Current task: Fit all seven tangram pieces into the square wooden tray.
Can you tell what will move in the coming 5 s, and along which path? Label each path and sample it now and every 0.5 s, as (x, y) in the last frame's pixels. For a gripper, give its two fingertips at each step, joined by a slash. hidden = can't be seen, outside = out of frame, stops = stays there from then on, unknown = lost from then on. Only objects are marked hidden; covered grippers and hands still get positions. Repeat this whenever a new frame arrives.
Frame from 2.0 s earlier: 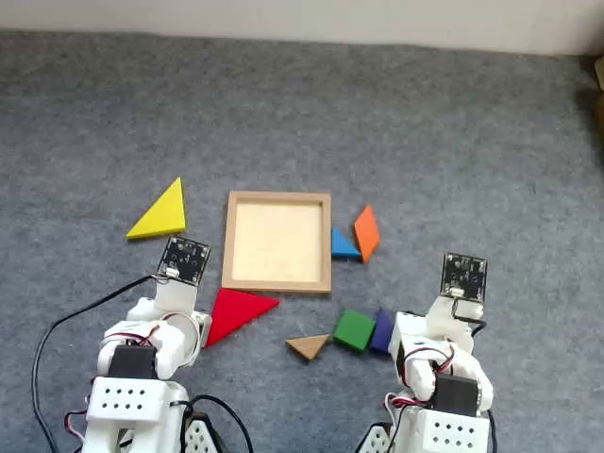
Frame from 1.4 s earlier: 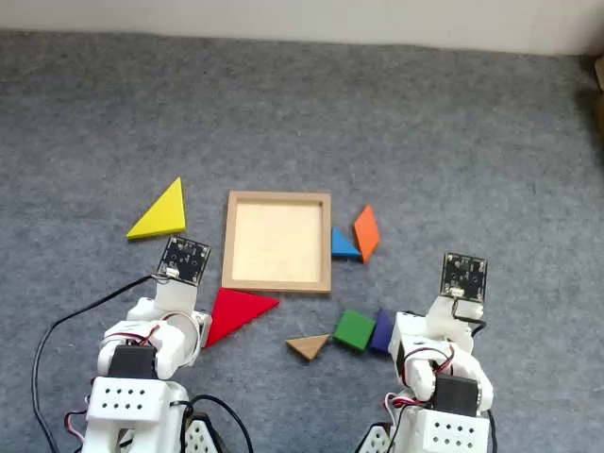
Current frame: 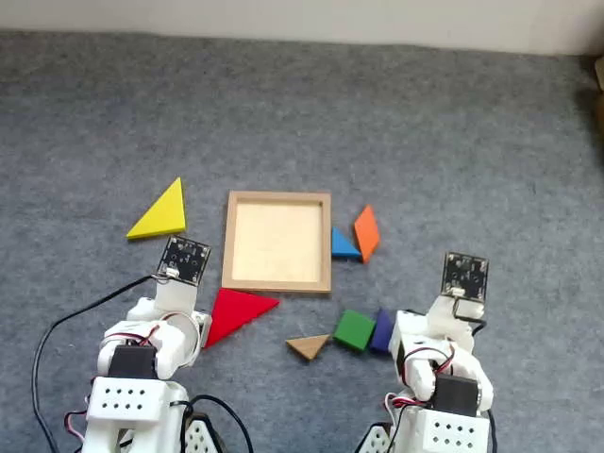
left gripper: (170, 332)/(177, 334) (170, 332)/(177, 334) (170, 332)/(177, 334) (170, 332)/(177, 334) (170, 332)/(177, 334) (170, 332)/(177, 334) (170, 332)/(177, 334) (136, 319)/(145, 320) (102, 307)/(113, 306) (102, 304)/(126, 302) (102, 247)/(170, 263)
right gripper: (429, 337)/(438, 339) (435, 302)/(446, 305) (419, 289)/(429, 290) (393, 278)/(404, 277) (366, 266)/(377, 264) (368, 249)/(382, 247) (370, 231)/(387, 229) (367, 224)/(390, 221) (364, 217)/(393, 213) (361, 225)/(391, 219) (366, 225)/(398, 222)

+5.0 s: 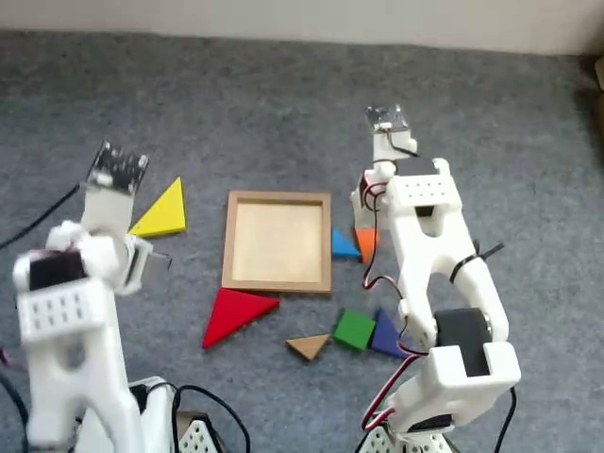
yellow large triangle: (163, 214) (163, 214) (163, 214) (164, 215) (166, 216) (164, 218) (163, 217) (152, 225) (142, 238) (134, 241) (127, 242)
left gripper: (102, 247)/(170, 263) (123, 206)/(176, 237) (135, 204)/(186, 234) (143, 203)/(184, 227) (148, 202)/(175, 219) (146, 203)/(178, 223) (139, 207)/(183, 235) (150, 217)/(176, 234) (124, 199)/(165, 222) (114, 209)/(157, 233) (110, 227)/(150, 250)

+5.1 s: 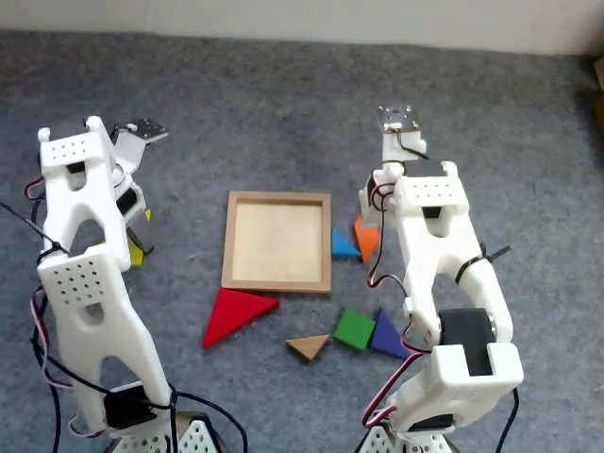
yellow large triangle: (126, 243) hidden (111, 261) (111, 261) (99, 255) hidden hidden (235, 201) (243, 209) (247, 215) (254, 215)
left gripper: (109, 231)/(148, 254) (126, 217)/(162, 238) (66, 226)/(112, 250) (81, 253)/(126, 277) (93, 254)/(115, 269) (121, 227)/(134, 237) (185, 203)/(198, 210) (233, 200)/(251, 206) (236, 208)/(264, 217) (238, 218)/(270, 229) (246, 223)/(270, 233)
right gripper: (372, 225)/(402, 224) (372, 225)/(402, 224) (372, 225)/(402, 224) (372, 225)/(402, 224) (374, 225)/(404, 224) (376, 225)/(406, 224) (379, 225)/(409, 224) (382, 225)/(412, 224) stops

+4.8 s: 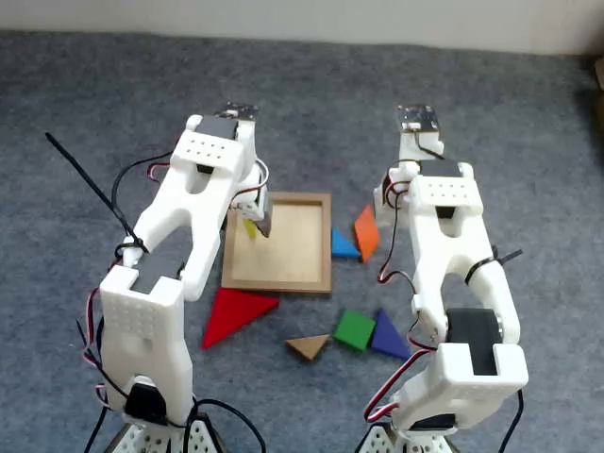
yellow large triangle: (247, 215) (263, 214) (276, 216) (267, 226) (260, 234) (257, 237) (254, 240) stops
left gripper: (238, 225)/(267, 237) (260, 221)/(275, 226) (271, 222)/(286, 227) (253, 214)/(283, 225) (244, 208)/(281, 222) (246, 205)/(281, 222) (239, 197)/(273, 215) (194, 173)/(233, 186) (142, 160)/(184, 168) (71, 210)/(114, 209) (36, 264)/(75, 256)
right gripper: (385, 225)/(415, 224) (385, 225)/(415, 224) (385, 225)/(415, 224) (385, 225)/(415, 224) (385, 225)/(415, 224) (385, 225)/(415, 224) (386, 223)/(416, 222) (390, 217)/(422, 216) (370, 226)/(403, 220) (269, 292)/(294, 270) (226, 324)/(248, 298)

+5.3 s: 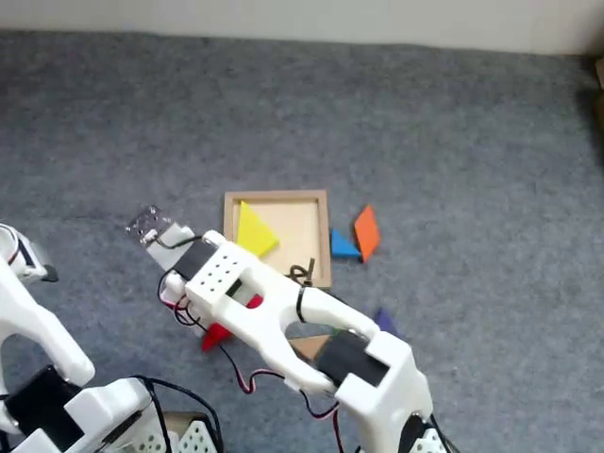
red large triangle: (234, 314) (235, 316) (239, 322) (243, 322) (245, 323) (250, 329) (256, 336) (259, 337) (258, 331) (255, 321) (254, 319)
right gripper: (215, 332)/(238, 304) (218, 338)/(241, 306) (228, 345)/(251, 311) (243, 351)/(261, 316) (239, 354)/(253, 315) (240, 361)/(253, 320) (242, 370)/(256, 326) (243, 366)/(256, 325) (245, 350)/(257, 313) (251, 327)/(262, 294) (258, 311)/(271, 280)

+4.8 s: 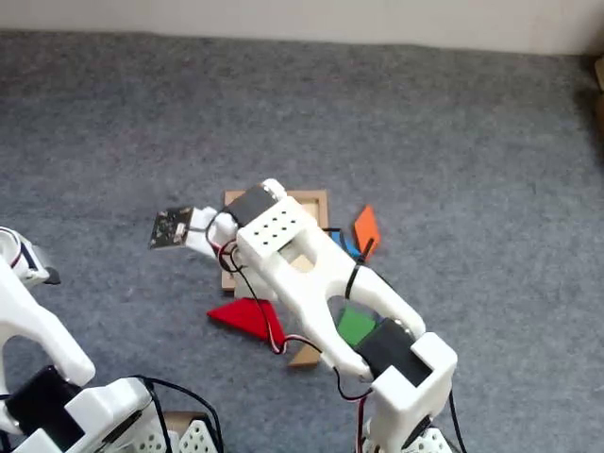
right gripper: (268, 300)/(277, 270) (243, 328)/(262, 294) (240, 339)/(262, 302) (238, 344)/(262, 305) (237, 348)/(261, 308) (238, 360)/(262, 319) (238, 360)/(262, 319) (247, 347)/(269, 308) (247, 345)/(269, 306) (246, 342)/(270, 305) (245, 340)/(270, 304)

